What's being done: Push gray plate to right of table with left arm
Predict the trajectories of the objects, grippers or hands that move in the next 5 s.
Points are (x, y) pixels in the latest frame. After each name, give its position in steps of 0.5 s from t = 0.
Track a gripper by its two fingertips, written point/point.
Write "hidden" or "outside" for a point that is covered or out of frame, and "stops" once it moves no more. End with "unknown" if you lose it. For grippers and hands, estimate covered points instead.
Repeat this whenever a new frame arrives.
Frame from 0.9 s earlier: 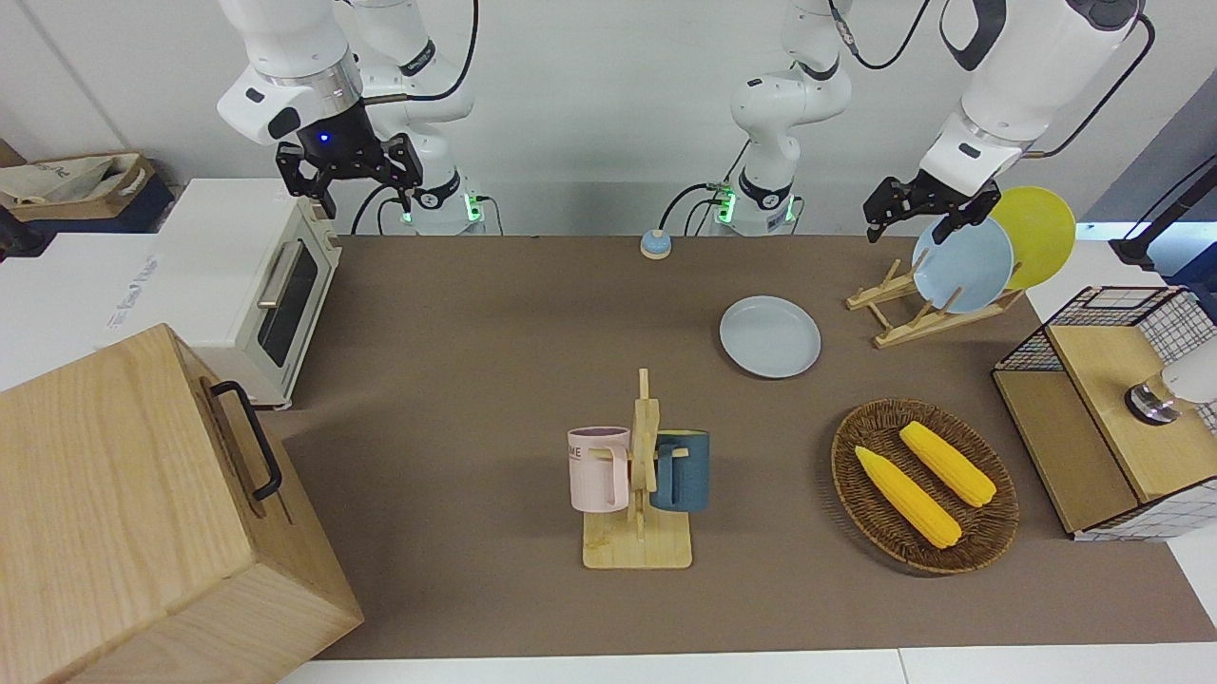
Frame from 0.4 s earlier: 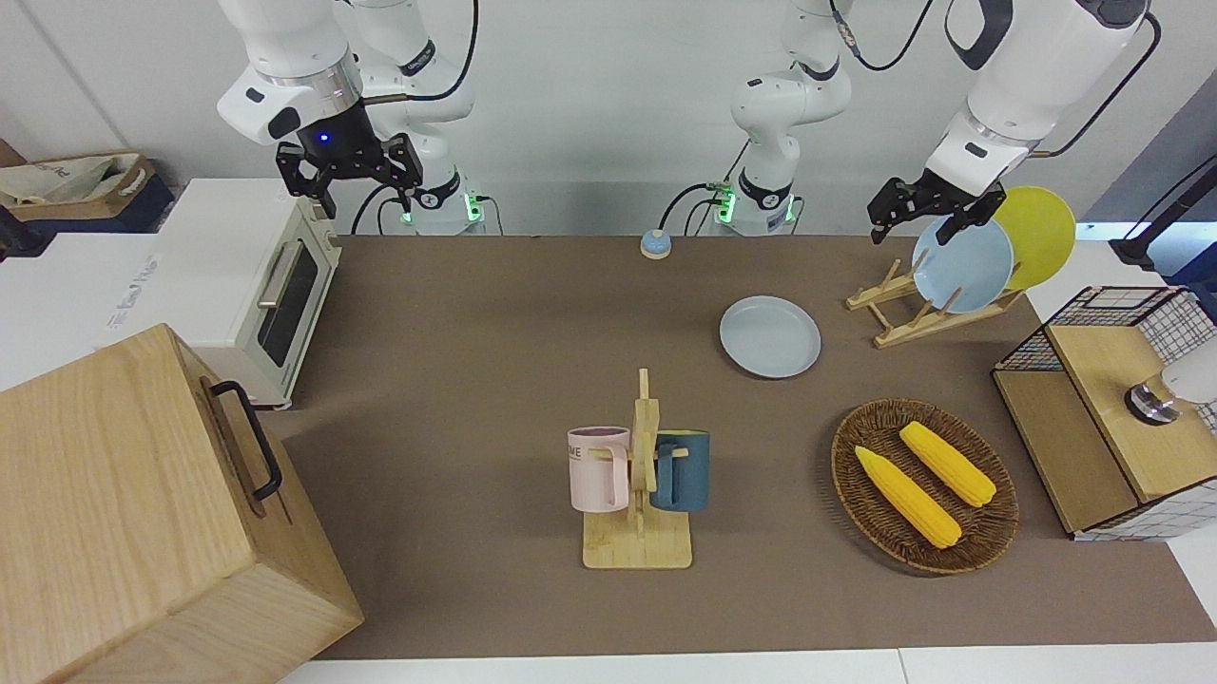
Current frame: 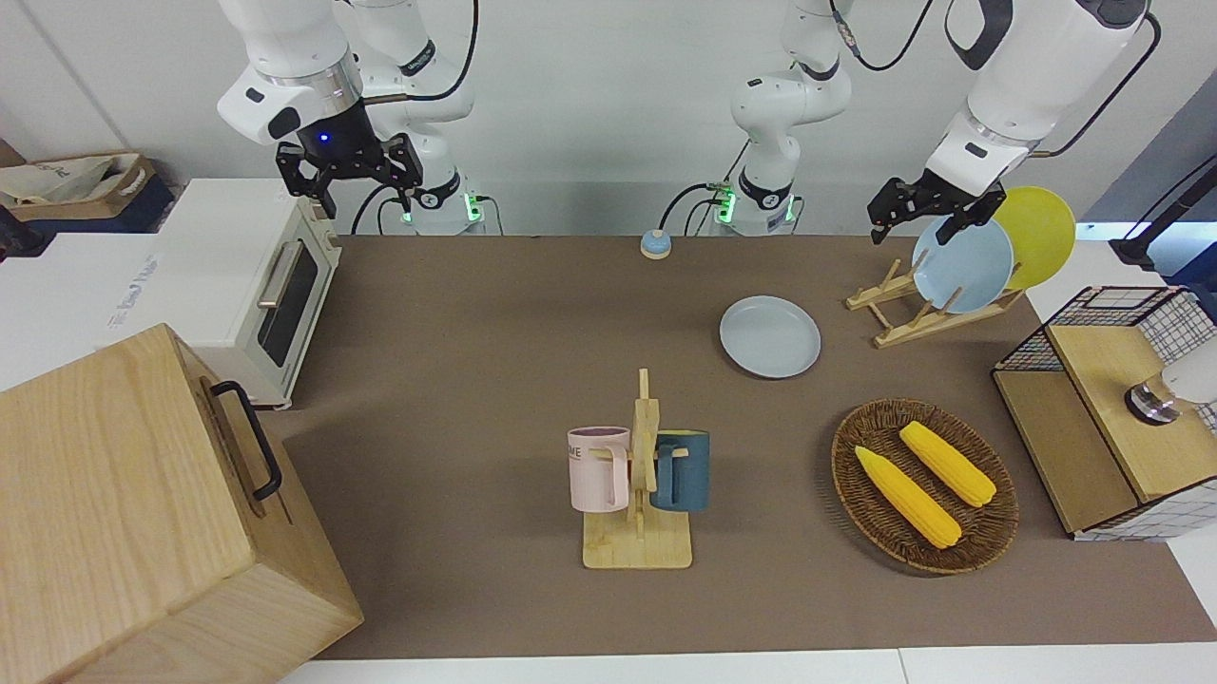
gray plate: (770, 336) (770, 336) (770, 336) (770, 336) (770, 336) (770, 336) (766, 332) (722, 331) (654, 327) (583, 323) (527, 328)
right gripper: (875, 243)/(939, 243) (871, 246)/(936, 246) (850, 258)/(909, 258) (827, 287)/(880, 285) (789, 313)/(837, 313) (790, 323)/(833, 323) (804, 331)/(812, 329) (762, 332)/(768, 330) (695, 328)/(702, 327) (625, 323)/(631, 322) (569, 327)/(575, 326)

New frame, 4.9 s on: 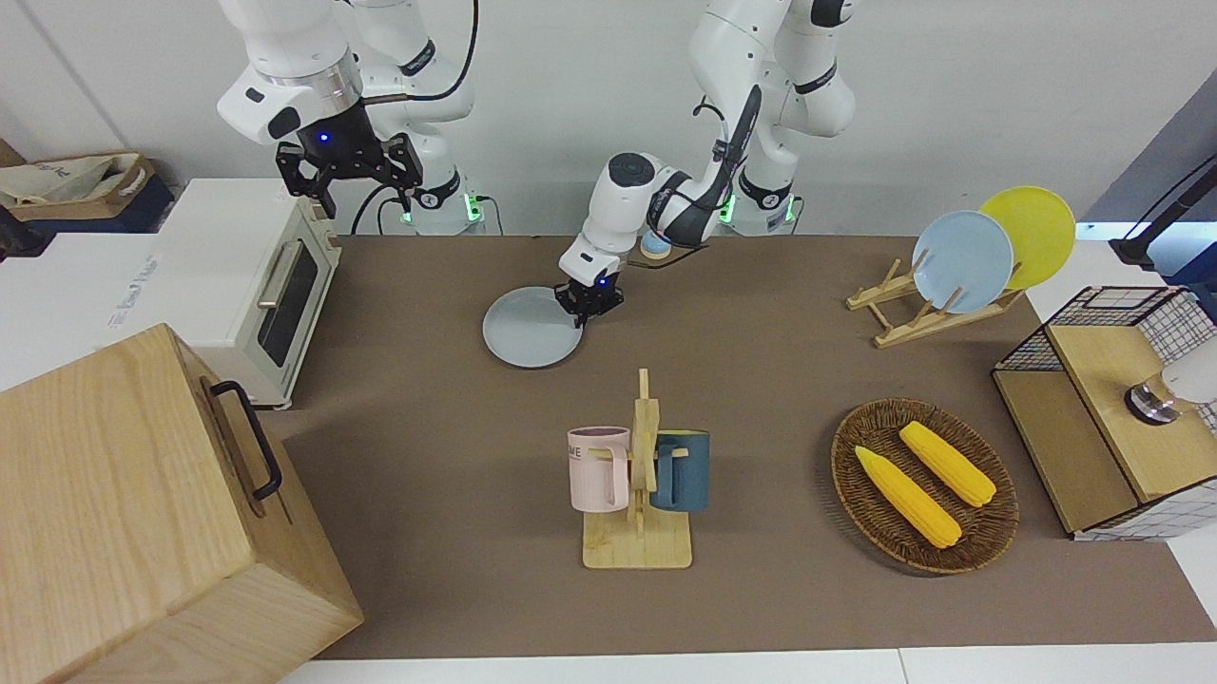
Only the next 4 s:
gray plate: (532, 327) (513, 330) stops
right gripper: (574, 327)/(580, 325) (555, 328)/(563, 328) (544, 330)/(563, 332) (540, 331)/(576, 332) (586, 332)/(636, 332) (670, 318)/(725, 319) (730, 302)/(788, 303) (780, 291)/(840, 291) (848, 268)/(913, 270)

